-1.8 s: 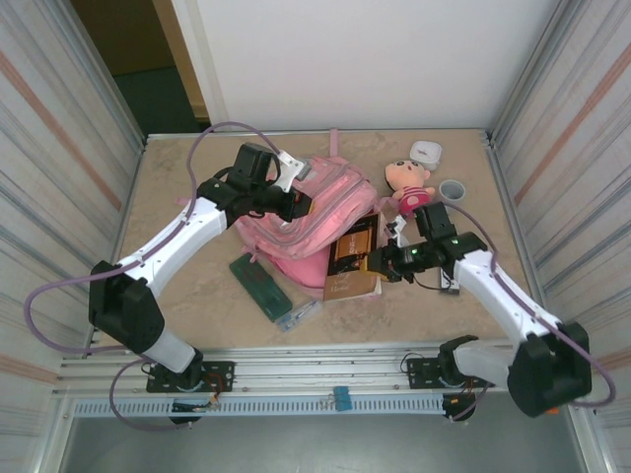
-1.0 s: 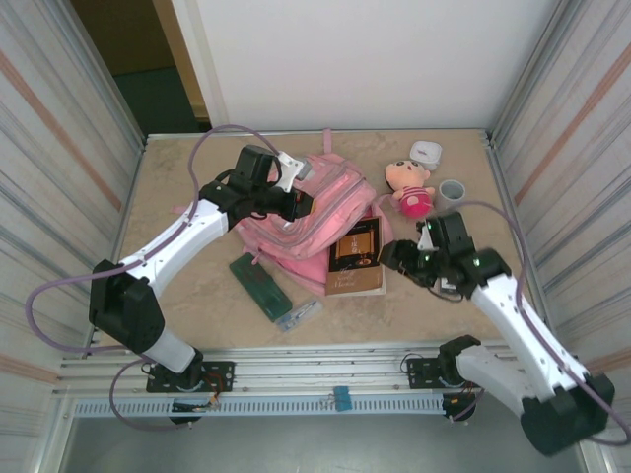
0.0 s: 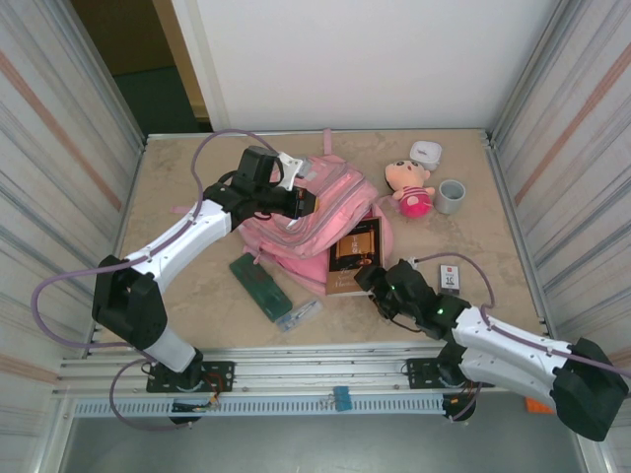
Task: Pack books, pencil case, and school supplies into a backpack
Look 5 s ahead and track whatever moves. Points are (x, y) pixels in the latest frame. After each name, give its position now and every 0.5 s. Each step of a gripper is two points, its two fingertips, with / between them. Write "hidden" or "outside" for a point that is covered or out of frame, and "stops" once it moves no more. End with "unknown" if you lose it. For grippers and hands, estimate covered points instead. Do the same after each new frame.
brown book: (354, 256) (377, 232) (340, 243) hidden hidden hidden (324, 239) (326, 232) hidden hidden hidden
robot's left gripper: (318, 202)/(319, 202) (319, 202)/(319, 202) (320, 194)/(321, 194) (321, 190)/(322, 190) (316, 187)/(317, 187) (316, 195)/(317, 195) (318, 193)/(319, 193) (319, 195)/(320, 195) (325, 216)/(325, 217) (329, 241)/(339, 248) (274, 206)/(293, 208)
robot's right gripper: (357, 276)/(369, 293) (383, 252)/(385, 254) (356, 250)/(358, 252) (327, 223)/(328, 225) (328, 220)/(335, 229) (354, 227)/(364, 238) (357, 248)/(358, 249) (349, 219)/(351, 221) (374, 231)/(386, 241) (383, 247)/(400, 256) (337, 280)/(349, 253)

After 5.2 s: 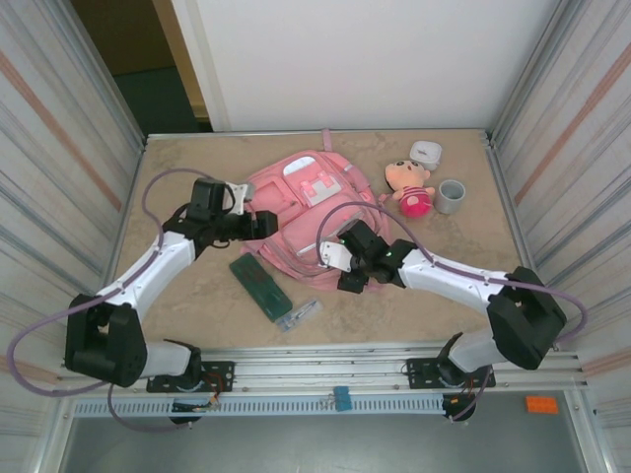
pink backpack: (313, 217) (308, 208) (308, 203) (313, 199) (317, 196) (319, 203) (323, 211) (326, 215) (319, 213) (308, 212) (309, 211)
robot's left gripper: (261, 224)/(280, 223) (249, 231)/(266, 227) (248, 238)/(265, 236) (262, 243)/(274, 243) (282, 244)/(283, 244) (319, 258)/(320, 259) (303, 245)/(314, 267) (294, 230)/(300, 261) (305, 241)/(305, 242) (307, 246)/(307, 247) (314, 242)/(315, 242)
robot's right gripper: (342, 278)/(348, 247) (338, 258)/(338, 258) (345, 211)/(345, 211) (346, 212)/(346, 211) (347, 209)/(347, 209) (344, 220)/(344, 219) (348, 239)/(348, 239) (353, 243)/(353, 243) (358, 233)/(358, 231) (362, 224)/(377, 210) (336, 257)/(353, 253)

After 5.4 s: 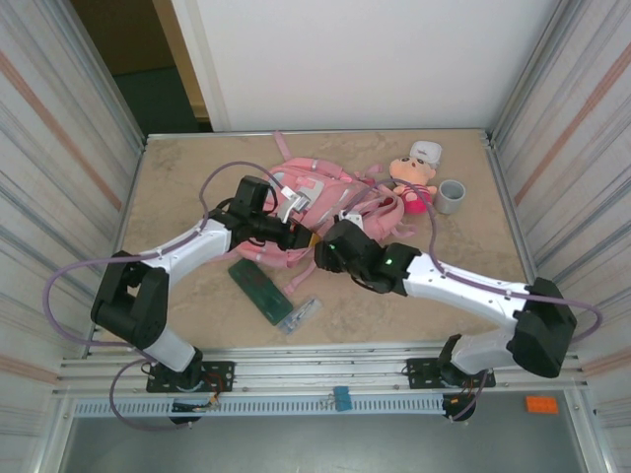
pink backpack: (310, 211) (310, 211) (310, 212) (310, 212) (309, 212) (305, 213) (298, 213) (292, 212) stops
robot's left gripper: (318, 238)/(319, 239) (318, 237)/(318, 238) (314, 242)/(314, 243) (317, 237)/(318, 237) (318, 234)/(318, 235) (315, 236)/(316, 236) (310, 240)/(311, 240) (296, 243)/(297, 244) (299, 245)/(299, 245) (299, 244)/(299, 244) (294, 245)/(298, 250)
robot's right gripper: (320, 249)/(337, 248) (331, 241)/(333, 241) (360, 235)/(361, 235) (323, 247)/(339, 247) (329, 240)/(337, 240) (342, 237)/(345, 237) (350, 241)/(351, 241) (341, 261)/(346, 261) (321, 243)/(332, 242) (331, 241)/(331, 241) (345, 242)/(345, 242)

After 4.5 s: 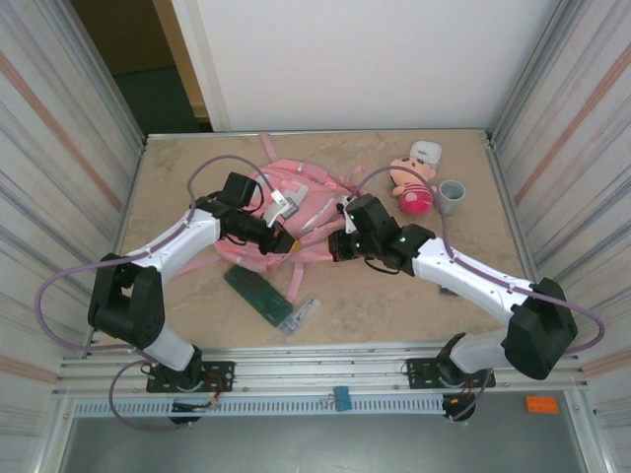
pink backpack: (288, 214) (290, 214) (293, 217) (295, 216) (299, 211) (302, 206) (302, 206) (304, 205) (303, 205) (300, 206) (290, 209)
robot's left gripper: (299, 244)/(299, 245) (294, 245)/(298, 251) (241, 248)/(264, 243) (251, 229)/(270, 218) (244, 217)/(261, 201) (276, 271)/(285, 250) (296, 256)/(296, 255) (300, 255)/(300, 253) (301, 253)/(301, 252) (284, 248)/(284, 246) (264, 241)/(265, 240)
robot's right gripper: (332, 241)/(332, 241) (345, 242)/(345, 242) (339, 258)/(339, 258) (322, 264)/(322, 264) (310, 260)/(310, 260) (308, 261)/(308, 261) (310, 263)/(310, 263) (311, 265)/(316, 264) (311, 263)/(316, 262) (326, 258)/(326, 258) (330, 257)/(330, 257)

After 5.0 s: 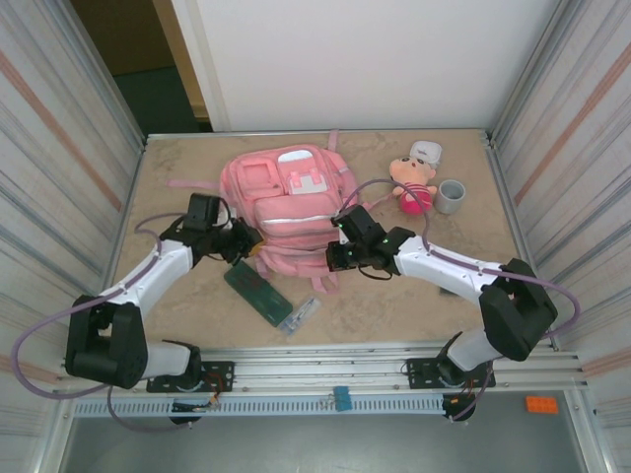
robot's left gripper: (264, 241)/(265, 240) (247, 231)/(265, 227) (288, 242)/(297, 269) (297, 257)/(297, 259) (300, 257)/(300, 258) (294, 251)/(295, 252) (285, 241)/(289, 263) (302, 256)/(304, 264) (294, 254)/(295, 256) (274, 242)/(281, 264) (301, 246)/(307, 261)
robot's right gripper: (330, 257)/(330, 257) (318, 265)/(318, 265) (319, 264)/(319, 264) (321, 261)/(321, 261) (318, 257)/(324, 257) (334, 248)/(334, 248) (323, 266)/(323, 266) (316, 265)/(316, 265) (334, 252)/(334, 252) (332, 252)/(332, 252) (320, 257)/(320, 257)

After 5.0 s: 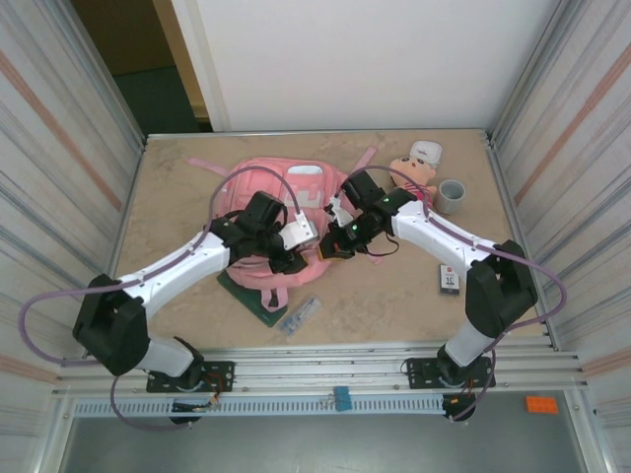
pink backpack: (285, 220) (286, 220) (286, 221) (287, 226) (287, 227) (287, 217) (286, 211) (287, 212) (285, 216) (282, 221) (290, 234)
robot's left gripper: (301, 246)/(307, 261) (299, 254)/(300, 256) (290, 255)/(292, 261) (258, 222)/(270, 250) (267, 236)/(270, 268) (278, 231)/(278, 232) (281, 194)/(282, 194) (284, 195)/(285, 196) (284, 195)/(285, 196) (281, 201)/(281, 202) (280, 229)/(280, 230)
robot's right gripper: (320, 257)/(320, 257) (343, 238)/(343, 238) (347, 221)/(355, 225) (359, 231)/(371, 232) (352, 241)/(366, 239) (355, 232)/(370, 229) (330, 250)/(348, 257) (319, 239)/(329, 249) (333, 254)/(334, 255) (328, 256)/(343, 261) (350, 232)/(373, 223)

